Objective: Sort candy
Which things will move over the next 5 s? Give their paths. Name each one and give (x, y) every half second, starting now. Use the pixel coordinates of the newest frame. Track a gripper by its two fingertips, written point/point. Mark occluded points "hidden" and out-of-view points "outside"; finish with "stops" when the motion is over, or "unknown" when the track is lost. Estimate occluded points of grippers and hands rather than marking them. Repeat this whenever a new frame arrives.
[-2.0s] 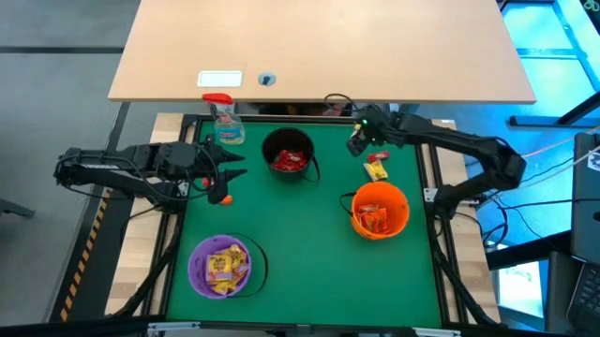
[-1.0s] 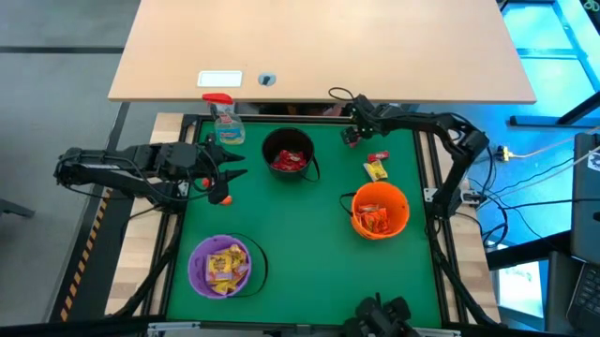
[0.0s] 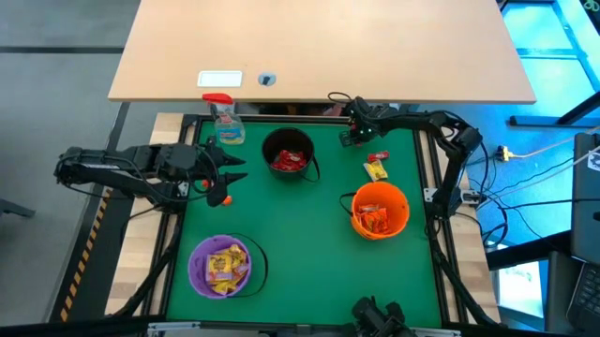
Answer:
red wrapped candy: (356, 138) (349, 130) (325, 132) (303, 135) (291, 145) (287, 157) stops
robot's left gripper: (246, 163)/(247, 174) (246, 165)/(247, 175) (246, 164)/(248, 175) (246, 164)/(248, 174) (248, 164)/(249, 175) (248, 163)/(249, 173) (251, 166)/(254, 175) (253, 162)/(255, 171) (252, 161)/(255, 169) (236, 168)/(239, 176) (218, 175)/(222, 183)
robot's right gripper: (353, 141)/(356, 140) (347, 140)/(349, 140) (326, 138)/(327, 138) (299, 139)/(300, 138) (290, 147)/(294, 142) (296, 141)/(301, 132) (309, 148)/(313, 138) (315, 163)/(318, 153) (325, 167)/(328, 157) (324, 174)/(327, 163) (323, 176)/(326, 165)

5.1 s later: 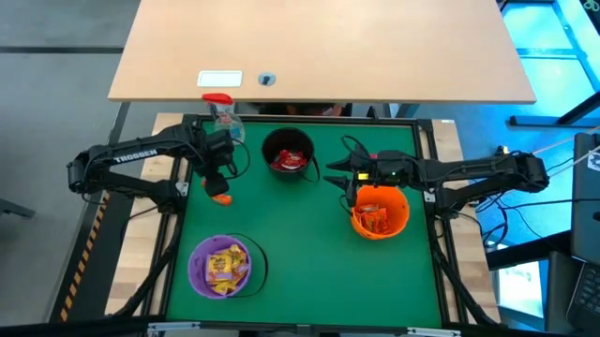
red wrapped candy: (212, 185) (212, 185) (210, 187) (207, 188) (202, 187) (226, 167) (265, 138) (290, 146) (287, 156) stops
robot's left gripper: (217, 177)/(221, 185) (211, 183)/(215, 190) (216, 181)/(219, 189) (213, 187)/(217, 194) (209, 187)/(211, 191) (218, 173)/(218, 173) (270, 142)/(270, 143) (293, 143)/(293, 147) (283, 136)/(283, 146) (261, 144)/(262, 155) (244, 158)/(246, 168)

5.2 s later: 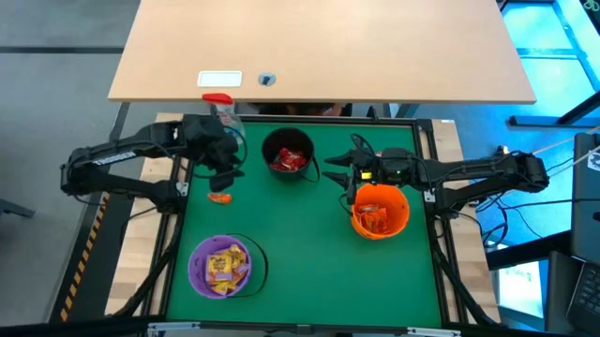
robot's left gripper: (243, 164)/(244, 174) (246, 170)/(247, 180) (247, 177)/(247, 187) (243, 178)/(244, 190) (236, 185)/(237, 195) (236, 186)/(237, 195) (233, 192)/(234, 201) stops

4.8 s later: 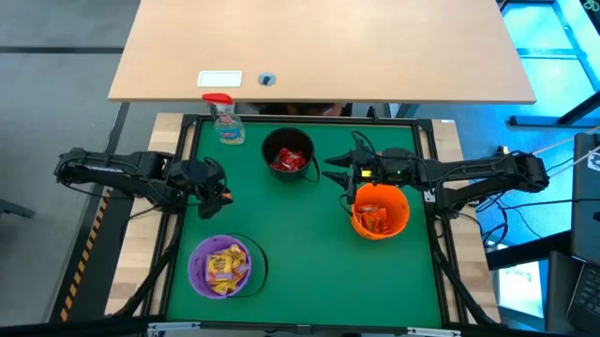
orange wrapped candy: (219, 198) (219, 198) (219, 198) (219, 198) (219, 198) hidden (222, 198) hidden (232, 191) (233, 189) (234, 187)
robot's left gripper: (230, 193)/(232, 202) (230, 192)/(232, 202) (224, 205)/(226, 214) (220, 207)/(224, 215) (218, 206)/(224, 218) (217, 207)/(224, 218) (217, 202)/(225, 213) (220, 202)/(223, 207) (230, 190)/(230, 190) (230, 186)/(232, 190) (230, 185)/(235, 195)

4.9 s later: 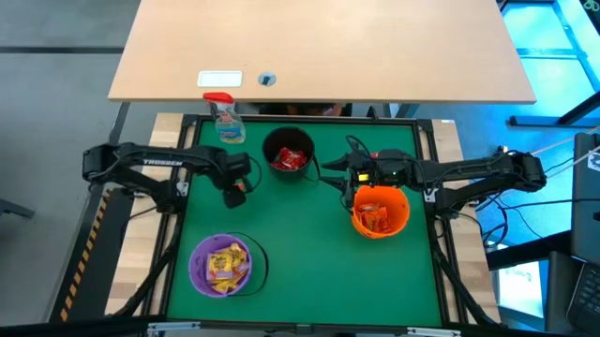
orange wrapped candy: (234, 186) (230, 188) (230, 189) (231, 185) (231, 180) (241, 172) (249, 175) (256, 174) (260, 172) stops
robot's left gripper: (231, 186)/(236, 194) (230, 183)/(236, 195) (232, 187)/(235, 193) (231, 185)/(232, 187) (233, 182)/(234, 184) (245, 175)/(246, 178) (251, 181)/(252, 184) (257, 179)/(258, 181) (262, 176)/(262, 179) stops

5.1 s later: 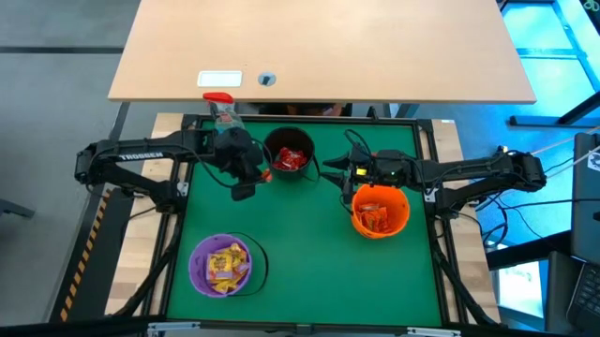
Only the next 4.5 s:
orange wrapped candy: (264, 175) (270, 174) (282, 178) (287, 179) (292, 180) (294, 181) (294, 180) (294, 180) (293, 181) (290, 184)
robot's left gripper: (265, 179)/(265, 182) (270, 177)/(270, 180) (284, 181)/(284, 184) (288, 183)/(288, 186) (297, 184)/(296, 187) (296, 184)/(296, 187) (294, 185)/(294, 190) (293, 184)/(293, 190) (291, 188)/(291, 189) (289, 189)/(289, 190)
robot's right gripper: (320, 173)/(323, 163) (323, 168)/(326, 157) (319, 171)/(321, 160) (296, 184)/(297, 165) (288, 189)/(289, 165) (289, 186)/(289, 177) stops

